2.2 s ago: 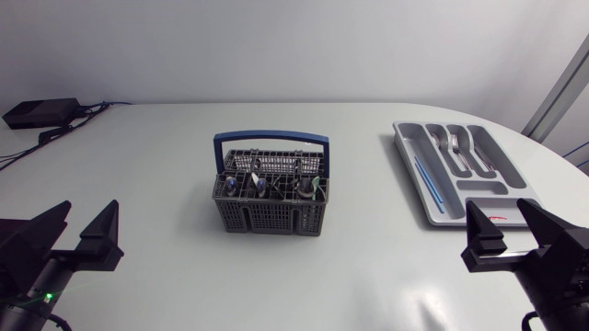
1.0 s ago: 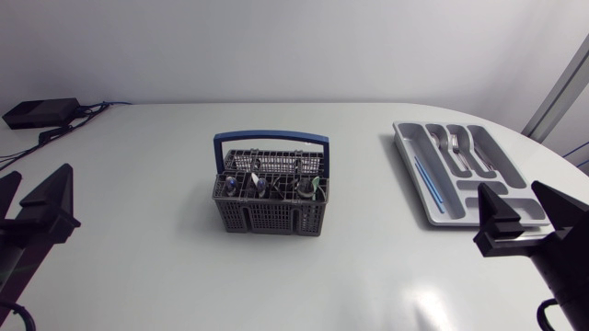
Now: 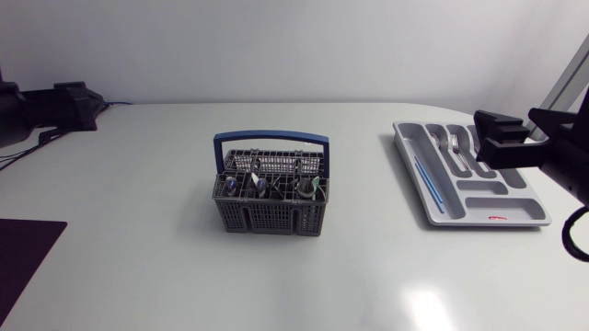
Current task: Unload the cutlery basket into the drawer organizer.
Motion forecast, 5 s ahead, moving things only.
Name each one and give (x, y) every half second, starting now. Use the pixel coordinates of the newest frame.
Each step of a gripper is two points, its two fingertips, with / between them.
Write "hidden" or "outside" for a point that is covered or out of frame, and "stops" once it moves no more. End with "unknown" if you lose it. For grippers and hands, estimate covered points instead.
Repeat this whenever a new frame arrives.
robot's left gripper: (53, 110)/(111, 109) (123, 119)/(169, 125) (162, 141)/(202, 150) (179, 153)/(216, 163) (192, 158)/(228, 168) (211, 167)/(238, 177) (218, 181)/(239, 191) (227, 188)/(243, 197) (233, 192)/(239, 196) stops
robot's right gripper: (470, 116)/(528, 115) (434, 130)/(484, 124) (400, 165)/(439, 155) (385, 177)/(422, 166) (368, 193)/(403, 178) (361, 207)/(395, 191) (358, 212)/(391, 195) (357, 218)/(390, 201) (357, 222)/(390, 205) (357, 226)/(389, 208) (355, 227)/(387, 209)

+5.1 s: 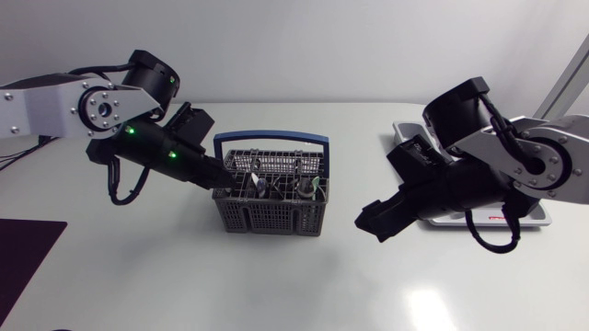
metal spoon: (233, 191) (233, 184) (233, 176) (241, 175) (277, 208) (297, 234) (304, 243) (305, 245) (309, 236) (340, 226) (397, 212)
robot's left gripper: (234, 191)/(234, 191) (230, 179)/(230, 179) (215, 163)/(215, 163) (242, 178)/(242, 179) (278, 219)/(278, 220) (298, 247)/(298, 247) (303, 254)/(303, 254) (303, 253)/(303, 254) (298, 242)/(304, 256) (256, 196)/(272, 214) (241, 182)/(262, 199)
robot's right gripper: (354, 227)/(387, 209) (354, 229)/(386, 210) (350, 228)/(382, 206) (352, 235)/(382, 204) (328, 268)/(348, 220) (310, 280)/(322, 229) (302, 270)/(307, 245) (301, 264)/(302, 260) (301, 263)/(301, 263) (330, 246)/(330, 246) (402, 226)/(402, 226)

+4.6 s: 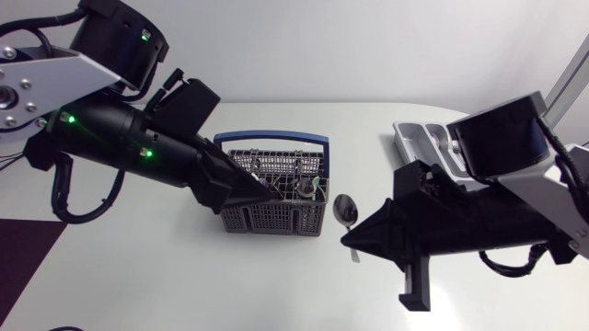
metal spoon: (347, 223) (409, 209) (472, 194) (490, 195) (498, 200) (492, 210) (489, 216) (489, 216) (489, 216) (489, 216) hidden
robot's left gripper: (253, 190)/(271, 208) (239, 180)/(261, 197) (235, 176)/(258, 193) (234, 174)/(257, 190) (233, 174)/(257, 190) (229, 176)/(254, 190) (228, 184)/(255, 192) (238, 177)/(264, 179) (243, 181)/(262, 181) (249, 182)/(260, 182) (253, 188)/(262, 188)
robot's right gripper: (342, 244)/(342, 244) (412, 225)/(412, 225) (466, 212)/(466, 212) (496, 202)/(496, 202) (502, 209)/(502, 209) (504, 221)/(504, 207) (492, 219)/(498, 189) (463, 223)/(473, 189) (455, 228)/(465, 194) (430, 235)/(438, 198) (387, 251)/(394, 208)

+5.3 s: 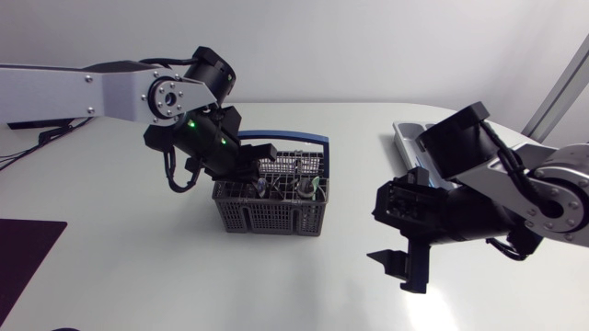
white plastic spoon: (259, 188) (259, 188) (258, 183) (252, 170) (242, 154) (267, 174) (299, 202) (320, 229) (325, 237) (327, 243) (352, 234)
robot's left gripper: (253, 187)/(260, 186) (258, 188)/(259, 188) (259, 183)/(260, 183) (250, 161)/(251, 161) (237, 146)/(238, 145) (253, 159)/(254, 160) (292, 204)/(293, 205) (316, 236)/(316, 237) (319, 239)/(319, 240) (307, 224)/(321, 238) (265, 168)/(287, 178)
robot's right gripper: (369, 260)/(375, 216) (363, 262)/(369, 218) (361, 264)/(367, 220) (359, 265)/(365, 221) (358, 267)/(363, 222) (353, 259)/(360, 213) (334, 256)/(342, 207) (319, 254)/(322, 217) (314, 248)/(315, 238) (313, 250)/(313, 250) (344, 238)/(344, 238)

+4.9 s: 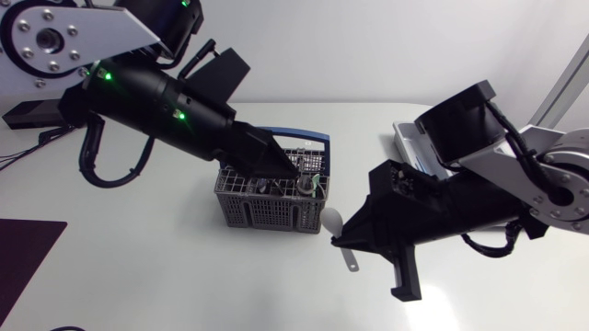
white plastic spoon: (339, 237) (405, 222) (436, 215) (467, 207) (498, 200) (501, 209) (498, 215) stops
robot's left gripper: (275, 175)/(296, 185) (244, 173)/(267, 183) (239, 176)/(259, 187) (243, 173)/(261, 184) (244, 178)/(262, 189) (247, 177)/(264, 188) (252, 182)/(267, 190) (257, 190)/(269, 196) stops
robot's right gripper: (333, 245)/(333, 245) (397, 228)/(397, 228) (444, 210)/(444, 210) (482, 202)/(482, 202) (490, 205)/(491, 205) (492, 217)/(494, 204) (493, 225)/(497, 194) (470, 225)/(475, 186) (419, 228)/(426, 185) (369, 234)/(380, 191) (334, 236)/(349, 194)

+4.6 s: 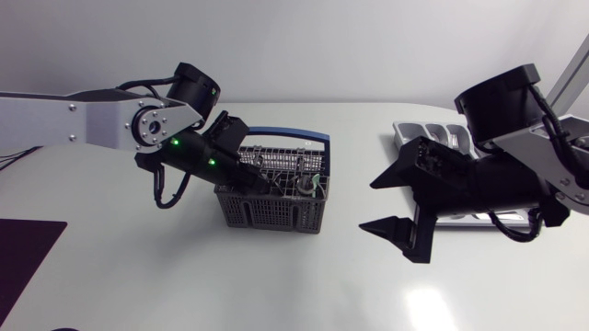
metal spoon: (264, 189) (264, 189) (264, 189) (264, 187) (261, 174) (257, 159) (248, 140) (279, 179) (303, 208) (312, 221) (314, 227)
robot's left gripper: (260, 192)/(268, 195) (261, 192)/(267, 195) (265, 192)/(267, 193) (265, 191)/(266, 191) (263, 180)/(263, 180) (256, 160)/(257, 160) (247, 142)/(247, 142) (279, 185)/(279, 185) (299, 214)/(299, 215) (311, 232)/(311, 232) (312, 234)/(312, 234)
robot's right gripper: (359, 232)/(372, 189) (331, 236)/(346, 194) (324, 241)/(339, 198) (323, 241)/(338, 198) (320, 241)/(335, 198) (318, 244)/(333, 201) (318, 242)/(333, 199) (320, 238)/(334, 191) (316, 260)/(323, 207) (310, 260)/(312, 228) (308, 244)/(308, 241)

